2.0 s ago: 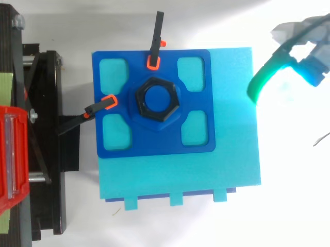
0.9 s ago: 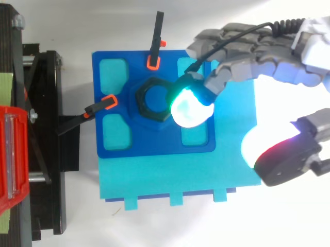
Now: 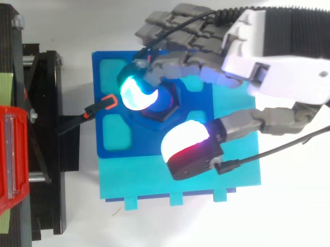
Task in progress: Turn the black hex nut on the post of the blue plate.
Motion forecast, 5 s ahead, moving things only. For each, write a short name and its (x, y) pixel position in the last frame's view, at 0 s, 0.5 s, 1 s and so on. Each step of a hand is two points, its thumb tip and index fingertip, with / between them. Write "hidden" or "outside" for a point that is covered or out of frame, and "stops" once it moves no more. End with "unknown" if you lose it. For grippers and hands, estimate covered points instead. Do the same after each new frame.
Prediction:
five-fingered robot hand: (168, 161)/(127, 100) (153, 167)/(114, 102) (152, 160)/(117, 100) (143, 154)/(113, 101) (141, 155)/(112, 101) (152, 149)/(117, 99) (172, 122)/(137, 72) (173, 108)/(143, 52) (157, 121)/(122, 60) (152, 141)/(120, 84) (152, 153)/(119, 101)

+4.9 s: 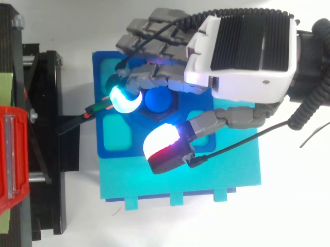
five-fingered robot hand: (148, 157)/(118, 103) (165, 135)/(122, 92) (174, 104)/(144, 57) (150, 143)/(115, 89) (144, 165)/(111, 110) (150, 157)/(116, 105) (155, 138)/(117, 88) (161, 119)/(119, 71) (165, 123)/(120, 74) (169, 141)/(122, 92) (173, 160)/(123, 109)

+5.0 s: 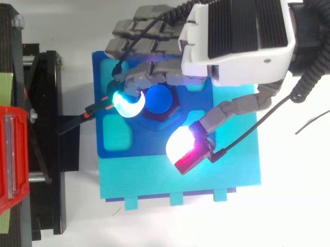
five-fingered robot hand: (173, 160)/(123, 109) (184, 131)/(133, 82) (186, 119)/(133, 68) (175, 135)/(123, 80) (167, 159)/(117, 104) (167, 164)/(121, 110) (174, 143)/(128, 92) (178, 128)/(129, 76) (175, 136)/(122, 77) (173, 158)/(112, 98) (170, 162)/(111, 107)

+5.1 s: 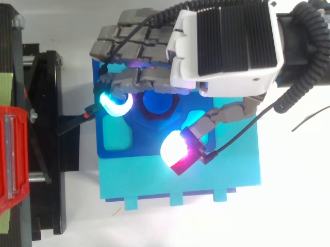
five-fingered robot hand: (169, 162)/(111, 109) (169, 161)/(114, 107) (168, 159)/(117, 105) (174, 145)/(123, 93) (173, 141)/(119, 86) (168, 152)/(105, 99) (168, 151)/(109, 108) (171, 144)/(116, 107) (173, 138)/(119, 102) (172, 137)/(120, 100) (172, 136)/(120, 99)

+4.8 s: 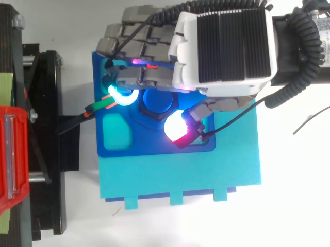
five-fingered robot hand: (172, 136)/(120, 99) (172, 136)/(120, 99) (172, 137)/(120, 100) (172, 137)/(120, 100) (171, 142)/(121, 98) (174, 146)/(122, 96) (174, 148)/(122, 94) (163, 158)/(106, 93) (205, 162)/(139, 78) (279, 150)/(202, 63) (329, 131)/(241, 60)

